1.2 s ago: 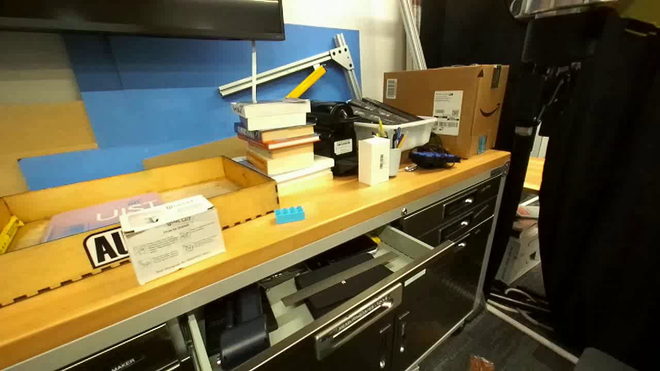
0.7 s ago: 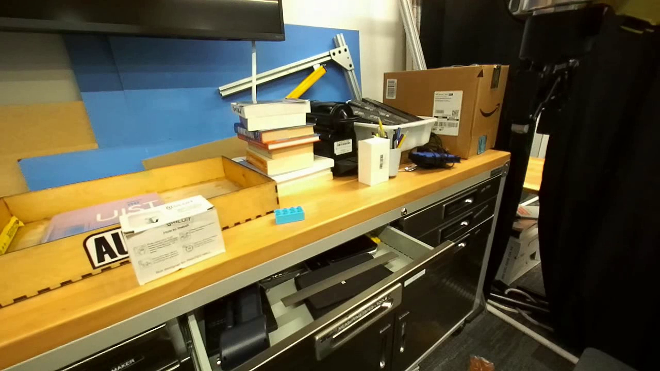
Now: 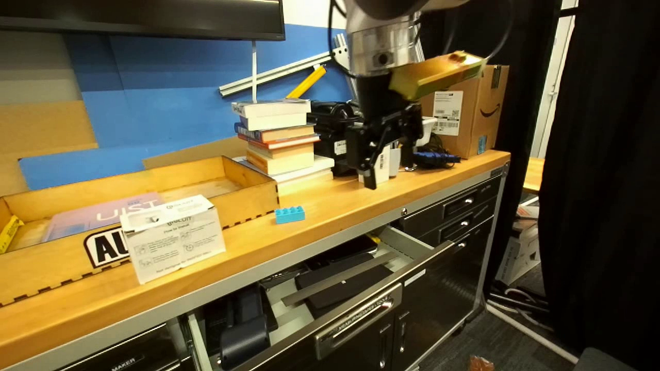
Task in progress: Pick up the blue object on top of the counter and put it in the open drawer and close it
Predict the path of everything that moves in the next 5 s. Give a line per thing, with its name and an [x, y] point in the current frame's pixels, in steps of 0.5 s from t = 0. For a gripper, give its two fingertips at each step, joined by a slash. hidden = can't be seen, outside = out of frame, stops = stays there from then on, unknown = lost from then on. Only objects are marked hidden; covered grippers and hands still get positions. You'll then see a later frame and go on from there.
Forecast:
blue toy brick: [290, 215] [290, 215] [290, 215] [290, 215] [290, 215] [295, 212] [328, 222] [350, 262] [353, 290] [355, 297] [355, 299]
gripper: [408, 166]/[375, 186] [338, 196]/[302, 213] [309, 208]/[271, 221] [302, 200]/[266, 213] [308, 203]/[273, 216] [305, 208]/[279, 217] [342, 211]/[316, 221] [366, 259]/[339, 274] [365, 266]/[329, 288] [406, 264]/[371, 289] [433, 276]/[400, 306]

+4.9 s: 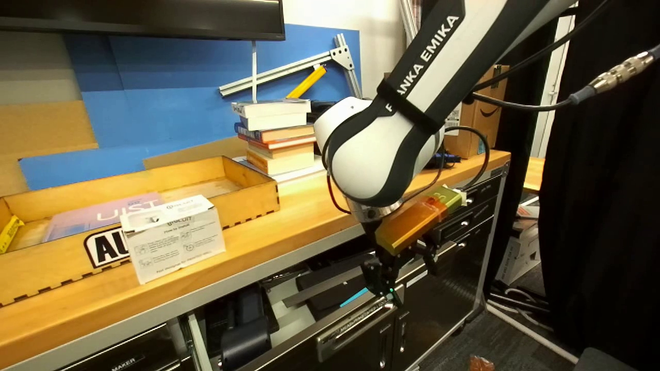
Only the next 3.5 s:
black drawer with metal handle: [322, 303] [315, 299] [306, 294] [296, 289] [289, 285] stops
gripper: [433, 274]/[400, 304] [413, 285]/[380, 312] [379, 272]/[345, 296] [346, 267]/[311, 289] [330, 267]/[295, 288] [353, 260]/[318, 287] [365, 234]/[329, 267] [389, 195]/[352, 215]

